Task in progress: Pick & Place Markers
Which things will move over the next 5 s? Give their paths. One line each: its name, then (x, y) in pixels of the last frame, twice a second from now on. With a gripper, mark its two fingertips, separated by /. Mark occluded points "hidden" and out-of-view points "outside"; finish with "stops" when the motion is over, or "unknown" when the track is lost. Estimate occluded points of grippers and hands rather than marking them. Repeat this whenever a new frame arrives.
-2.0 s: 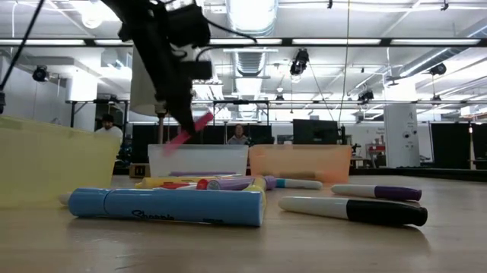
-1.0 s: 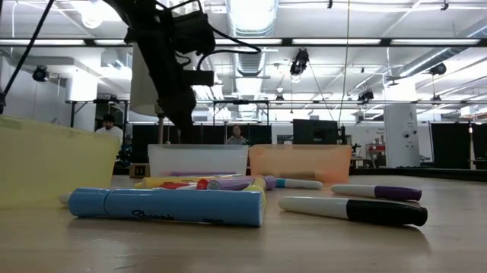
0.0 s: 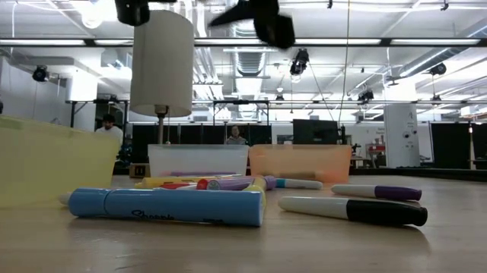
blue highlighter: (166, 206) (166, 206) (166, 206) (164, 206) (161, 206) (180, 189) (219, 52) (219, 59) (219, 66) hidden hidden
yellow highlighter: (256, 193) (256, 193) (256, 193) (263, 195) (270, 196) (280, 196) (272, 196) stops
robot's right gripper: (199, 4)/(208, 26) (206, 43)/(218, 72) (194, 136)/(206, 151) (204, 179)/(214, 186) (219, 227)/(226, 225) (230, 184)/(232, 186) (249, 53)/(251, 58) (255, 15)/(257, 18) (235, 67)/(237, 69) (227, 108)/(228, 108) (227, 141)/(231, 141)

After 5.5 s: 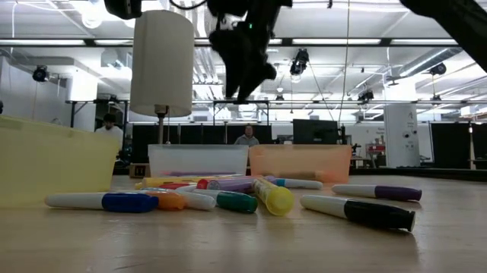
yellow highlighter: (272, 196) (272, 196) (272, 196) (272, 196) (272, 196) (296, 196) (301, 191) (198, 31) hidden hidden hidden
robot's right gripper: (229, 98)/(239, 103) (220, 50)/(236, 66) (237, 60)/(266, 75) (243, 109)/(281, 124) (253, 169)/(293, 180) (269, 200)/(296, 205) (279, 191)/(285, 192) (185, 31)/(191, 37) outside stops

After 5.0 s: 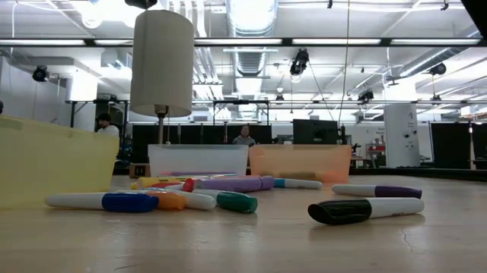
yellow highlighter: hidden hidden (182, 80) (181, 126) hidden hidden hidden hidden hidden hidden hidden
robot's left gripper: outside outside (199, 61)/(200, 58) (206, 108)/(206, 108) (211, 108)/(213, 109) (193, 90)/(196, 86) outside outside outside stops
robot's right gripper: outside outside outside outside outside outside (255, 52)/(256, 55) (264, 107)/(262, 113) (249, 119)/(240, 123) (251, 158)/(242, 158) (263, 182)/(254, 180)

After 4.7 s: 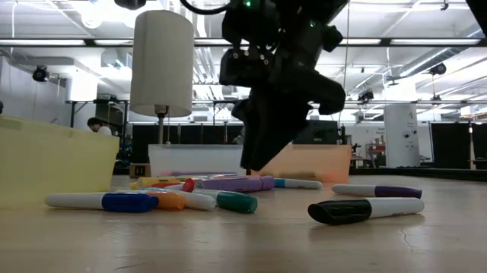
purple highlighter: (234, 184) (240, 184) (224, 135) (174, 13) hidden hidden hidden (193, 2) (189, 81) (186, 128) hidden
red-capped white marker: (177, 186) (168, 185) (162, 184) stops
robot's left gripper: outside outside outside outside outside outside outside outside (198, 80)/(200, 77) (188, 127)/(191, 126) (205, 95)/(213, 91)
robot's right gripper: (252, 169)/(244, 168) (274, 194)/(265, 192) (246, 162)/(247, 164) (181, 13)/(183, 20) outside outside outside outside (258, 8)/(267, 21) (279, 22)/(281, 28) (272, 45)/(273, 48)

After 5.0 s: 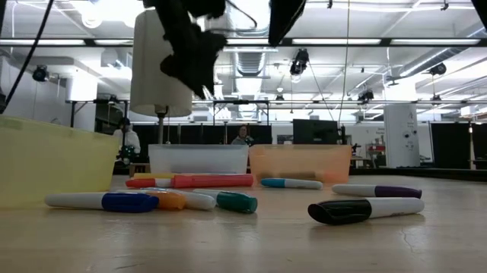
coral red highlighter: (212, 181) (212, 181) (212, 181) (212, 181) (215, 181) (214, 170) (198, 111) (181, 53) (168, 7) hidden hidden
robot's left gripper: (205, 95)/(213, 91) (200, 25)/(208, 14) outside outside outside outside outside outside outside outside outside
robot's right gripper: (272, 45)/(273, 48) (232, 75)/(231, 77) (210, 100)/(211, 105) (224, 139)/(222, 139) (233, 161)/(231, 160) (231, 186)/(230, 184) (233, 178)/(233, 178) (205, 96)/(206, 98) (187, 6)/(189, 10) outside outside

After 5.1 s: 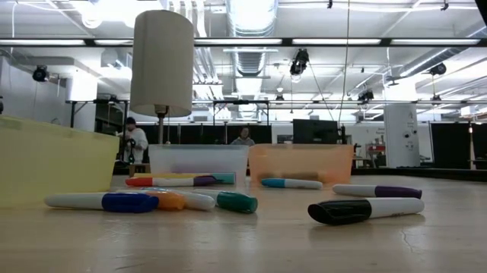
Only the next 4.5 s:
robot's left gripper: outside outside outside outside (197, 30)/(198, 28) (202, 100)/(202, 100) (193, 130)/(193, 131) (192, 126)/(192, 128) (186, 65)/(191, 59) outside
robot's right gripper: outside outside outside outside outside outside outside outside outside (218, 39)/(224, 50)

